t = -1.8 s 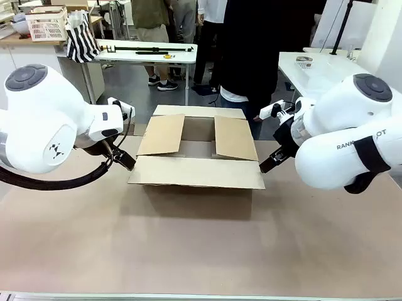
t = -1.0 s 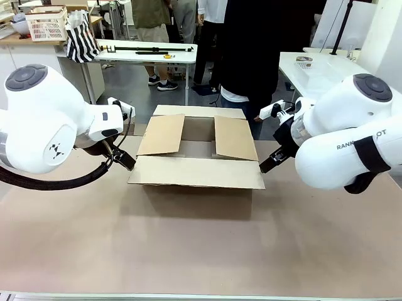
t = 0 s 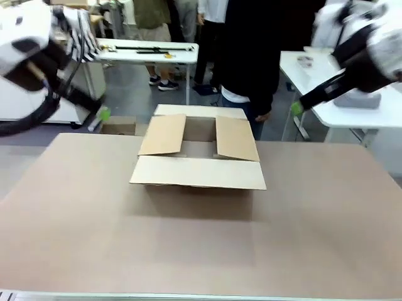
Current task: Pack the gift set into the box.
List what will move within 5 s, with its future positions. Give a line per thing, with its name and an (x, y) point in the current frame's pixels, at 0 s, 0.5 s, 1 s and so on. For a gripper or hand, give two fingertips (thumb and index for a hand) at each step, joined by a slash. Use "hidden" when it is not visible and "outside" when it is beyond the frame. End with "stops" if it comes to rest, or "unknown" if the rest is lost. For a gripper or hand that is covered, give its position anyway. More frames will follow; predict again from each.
yellow-capped marker: hidden hidden (373, 82) (373, 82) (370, 79) (362, 72) (354, 65) (346, 58) (339, 51) (326, 65) (315, 77)
hand on the left: (263, 117)/(256, 120) (262, 117)/(254, 119) (260, 117)/(253, 119) (260, 116)/(252, 119) (261, 116)/(254, 119) (264, 117)/(256, 120) (267, 118)/(259, 120) (270, 119)/(262, 121) stops
hand on the right: outside outside outside outside outside outside outside outside (334, 50)/(339, 50) (320, 62)/(326, 63) (310, 72)/(315, 75)
robot's left gripper: (103, 110)/(79, 95) (109, 98)/(87, 88) (81, 48)/(87, 74) (79, 46)/(87, 77) (76, 47)/(83, 77) (150, 81)/(129, 89) (175, 99)/(149, 97) (175, 99)/(149, 97) (176, 120)/(148, 111) (192, 150)/(163, 141) (196, 150)/(171, 139)
robot's right gripper: (322, 88)/(293, 100) (324, 85)/(296, 88) (352, 104)/(341, 73) (349, 106)/(340, 72) (354, 108)/(344, 75) stops

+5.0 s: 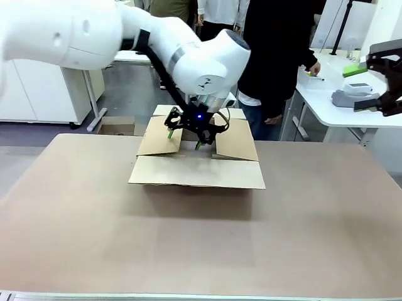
small white rectangular case: (357, 88) (357, 88) (357, 88) (357, 88) (357, 88) (353, 60) (346, 52) (337, 69) (333, 78) hidden hidden
hand on the left: (273, 120)/(264, 122) (275, 119)/(268, 121) (280, 112)/(275, 114) (357, 62)/(362, 60) (355, 85)/(361, 91) (349, 60)/(354, 58) (345, 51)/(350, 49) outside outside outside outside
hand on the right: (310, 72)/(315, 75) (309, 50)/(313, 52) outside outside outside outside outside outside outside outside outside
robot's left gripper: (196, 150)/(171, 139) (186, 145)/(162, 132) (176, 135)/(152, 121) (159, 110)/(132, 95) (137, 117)/(107, 109) (132, 120)/(101, 120) (130, 121)/(101, 124) stops
robot's right gripper: (353, 107)/(343, 74) (353, 107)/(343, 74) (353, 108)/(343, 74) (353, 108)/(343, 74) (354, 108)/(343, 74) (354, 108)/(344, 74) (354, 108)/(344, 74) (324, 98)/(306, 70) (244, 107)/(215, 102) (245, 112)/(216, 110) (220, 123)/(194, 132)

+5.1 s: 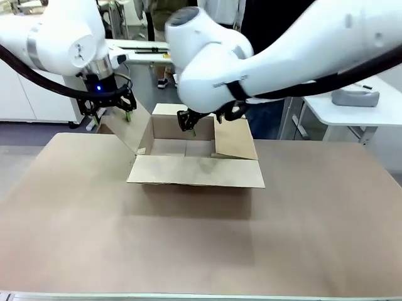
grey CAMPUS pencil pouch: (356, 99) (356, 99) (358, 87) hidden hidden hidden hidden hidden hidden hidden hidden
hand on the left: outside (337, 98)/(347, 98) (339, 89)/(352, 88) outside outside outside outside outside outside outside (254, 108)/(247, 112)
robot's right gripper: (219, 124)/(194, 135) (226, 131)/(204, 146) (252, 117)/(228, 130) (275, 117)/(247, 124) (281, 133)/(255, 125) (284, 138)/(261, 127) stops

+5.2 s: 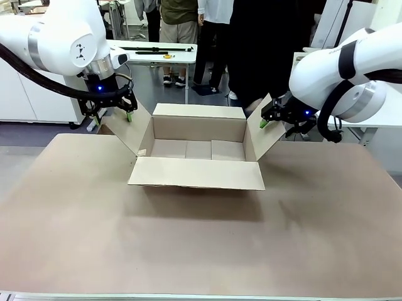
white perforated plastic basket: hidden hidden (321, 71) hidden (270, 72) (228, 72) (206, 90) (198, 126) (197, 146) stops
grey CAMPUS pencil pouch: hidden hidden hidden hidden (244, 68) (223, 68) (202, 86) (195, 123) (193, 144) stops
small white rectangular case: hidden hidden hidden hidden (236, 77) (213, 77) (187, 95) (179, 134) (178, 157) stops
yellow-capped marker: hidden hidden hidden hidden (270, 78) (251, 80) (233, 101) (228, 141) (229, 160) stops
white pen with black cap: hidden hidden hidden hidden (263, 80) (244, 81) (226, 102) (223, 140) (225, 159) stops
hand on the left: (254, 108)/(247, 112) outside outside outside (245, 67)/(244, 79) (194, 61)/(191, 72) (169, 75)/(163, 83) (160, 112)/(153, 117) (160, 133)/(151, 140) (156, 128)/(148, 136) (147, 118)/(143, 124)
hand on the right: outside outside (298, 53)/(305, 51) outside (286, 59)/(293, 61) (258, 61)/(265, 66) (244, 79)/(251, 85) (238, 113)/(247, 124) (235, 129)/(244, 143) (239, 125)/(245, 135) (246, 115)/(248, 120)

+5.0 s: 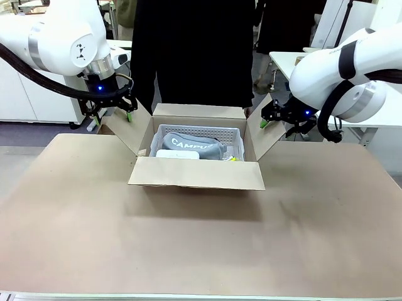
hand on the left: (147, 118)/(143, 124) outside outside outside outside outside (160, 120)/(153, 124) (152, 129)/(147, 138) (144, 137)/(140, 152) (148, 135)/(149, 144) (165, 133)/(162, 147)
hand on the right: (246, 115)/(248, 120) outside outside (257, 132)/(259, 139) (251, 130)/(254, 135) (245, 128)/(248, 132) (239, 125)/(243, 129) (235, 125)/(242, 130) (232, 124)/(242, 132) (229, 123)/(240, 132) (217, 121)/(227, 130)
robot's left gripper: (130, 121)/(100, 123) (130, 121)/(100, 123) (131, 120)/(101, 123) (140, 94)/(111, 99) (140, 94)/(111, 99) (144, 86)/(116, 95) (160, 64)/(139, 85) (91, 3)/(107, 54) (52, 2)/(76, 57) (60, 1)/(83, 56) (60, 1)/(83, 55)
robot's right gripper: (285, 137)/(261, 127) (285, 137)/(261, 127) (287, 134)/(263, 123) (313, 91)/(296, 62) (323, 87)/(317, 45) (322, 83)/(313, 43) (322, 84)/(314, 43) (326, 64)/(333, 11) (331, 67)/(339, 13) stops

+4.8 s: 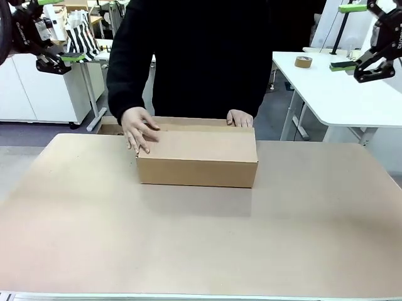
brown cardboard box: (198, 152) (198, 152) (203, 157) (205, 153) (207, 161) (208, 177) (207, 187) stops
hand on the left: (159, 129)/(158, 140) (175, 139)/(169, 157) (175, 132)/(160, 146) (184, 115)/(173, 126) (188, 114)/(182, 125) (187, 125)/(182, 138) (187, 131)/(181, 146) stops
hand on the right: (229, 124)/(239, 132) (199, 117)/(209, 127) (217, 126)/(226, 132) (221, 121)/(229, 125) (223, 125)/(231, 129) (226, 138)/(235, 142) (227, 146)/(236, 150) stops
robot's left gripper: (60, 1)/(83, 55) (60, 1)/(83, 55) (60, 1)/(83, 55) (60, 1)/(83, 55) (60, 1)/(83, 55) (60, 1)/(83, 55) (60, 1)/(83, 55) (60, 1)/(83, 55) (60, 1)/(83, 55) (98, 40)/(110, 71) (108, 31)/(104, 37)
robot's right gripper: (330, 67)/(339, 13) (330, 67)/(339, 13) (330, 67)/(339, 13) (330, 67)/(339, 13) (330, 67)/(339, 13) (330, 67)/(339, 13) (330, 67)/(339, 13) (330, 67)/(339, 13) (330, 67)/(339, 13) (304, 59)/(311, 19) (299, 61)/(327, 38)

